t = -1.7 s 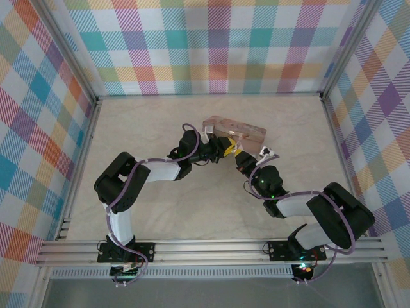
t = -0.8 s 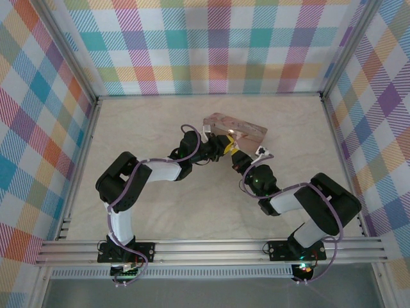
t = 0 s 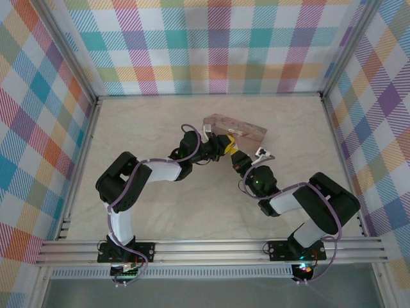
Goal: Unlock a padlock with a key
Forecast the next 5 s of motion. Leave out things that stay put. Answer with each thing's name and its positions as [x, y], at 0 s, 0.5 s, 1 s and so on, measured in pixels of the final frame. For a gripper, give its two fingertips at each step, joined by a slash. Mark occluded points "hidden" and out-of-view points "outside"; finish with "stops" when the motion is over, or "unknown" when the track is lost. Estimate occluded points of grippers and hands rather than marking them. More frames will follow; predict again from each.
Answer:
robot's left gripper: [235, 141]/[236, 139] [236, 143]/[237, 142] [236, 144]/[237, 142] [236, 144]/[237, 143] [236, 144]/[236, 143] [235, 144]/[235, 142] [234, 143]/[235, 142] [233, 142]/[234, 141] [232, 148]/[233, 147] [229, 162]/[230, 161] [228, 163]/[229, 162]
robot's right gripper: [235, 148]/[235, 148] [237, 150]/[237, 150] [237, 150]/[237, 150] [237, 150]/[237, 150] [238, 150]/[238, 150] [237, 148]/[237, 148] [235, 145]/[235, 145] [234, 144]/[234, 144] [239, 145]/[238, 149] [250, 155]/[253, 159] [243, 172]/[247, 174]

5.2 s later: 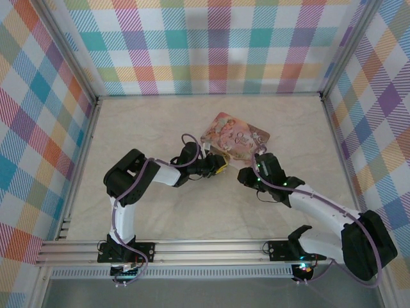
robot's left gripper: [226, 163]/[228, 161] [226, 161]/[227, 160] [224, 161]/[226, 159] [225, 157]/[226, 155] [225, 155]/[226, 154] [225, 155]/[225, 154] [222, 157]/[224, 155] [206, 161]/[209, 156] [196, 151]/[201, 146] [189, 130]/[196, 125] [195, 136]/[202, 132]
robot's right gripper: [239, 173]/[244, 174] [230, 173]/[236, 173] [220, 164]/[229, 163] [220, 163]/[228, 162] [219, 162]/[227, 160] [221, 161]/[225, 159] [221, 161]/[221, 161] [222, 165]/[222, 165] [222, 167]/[222, 167] [223, 170]/[223, 170] [226, 176]/[226, 176]

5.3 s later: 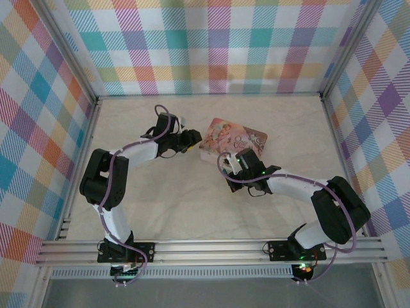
robot's left gripper: [196, 142]/[203, 138] [197, 146]/[203, 143] [197, 145]/[203, 142] [197, 145]/[203, 142] [197, 145]/[203, 142] [198, 143]/[204, 140] [198, 142]/[204, 139] [198, 142]/[205, 139] [196, 145]/[203, 142] [187, 157]/[194, 153] [177, 161]/[187, 157]
robot's right gripper: [227, 177]/[228, 177] [228, 177]/[228, 177] [225, 177]/[225, 176] [228, 171]/[228, 171] [232, 172]/[232, 172] [235, 169]/[235, 169] [238, 164]/[238, 164] [238, 159]/[238, 159] [231, 160]/[232, 160] [225, 166]/[225, 166] [211, 182]/[211, 182]

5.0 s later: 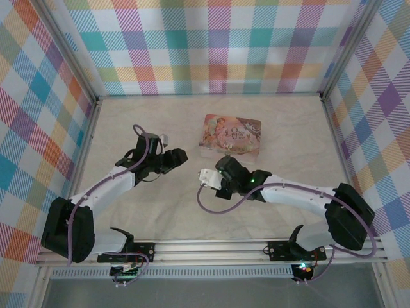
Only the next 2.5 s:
robot's left gripper: [177, 161]/[187, 157] [171, 165]/[183, 160] [165, 167]/[183, 158] [143, 146]/[166, 140] [119, 153]/[142, 150] [126, 154]/[148, 151]
robot's right gripper: [212, 181]/[212, 181] [206, 204]/[206, 201] [212, 186]/[225, 165] [256, 146]/[280, 144] [280, 147]/[303, 150] [276, 148]/[298, 149]

